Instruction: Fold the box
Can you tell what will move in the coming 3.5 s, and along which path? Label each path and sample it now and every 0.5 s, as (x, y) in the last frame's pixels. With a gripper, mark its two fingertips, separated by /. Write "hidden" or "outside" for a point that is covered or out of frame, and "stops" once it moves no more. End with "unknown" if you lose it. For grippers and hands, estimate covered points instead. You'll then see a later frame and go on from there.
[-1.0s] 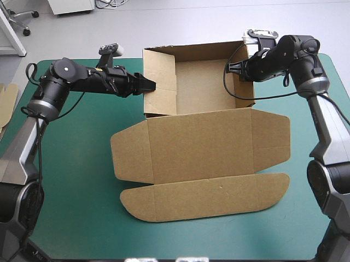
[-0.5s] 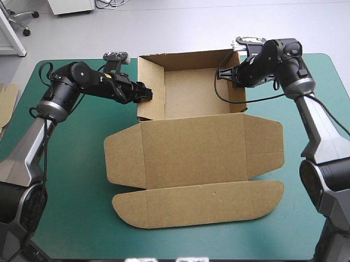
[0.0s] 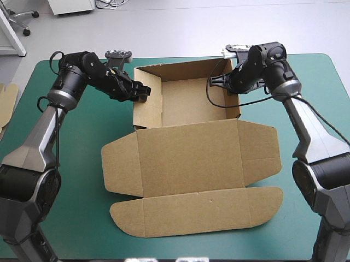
brown cardboard box: (191, 153) (187, 155) (184, 156) (180, 158) (178, 161) (177, 164) stops
left gripper: (147, 98)/(144, 102) (142, 104)/(139, 106) (138, 110)/(134, 110) (136, 112)/(132, 111) (136, 115)/(132, 115) (137, 117)/(133, 117) stops
right gripper: (228, 94)/(233, 94) (226, 97)/(231, 97) (224, 100)/(229, 99) (221, 103)/(226, 102) (219, 108)/(224, 107) (218, 112)/(222, 111) stops

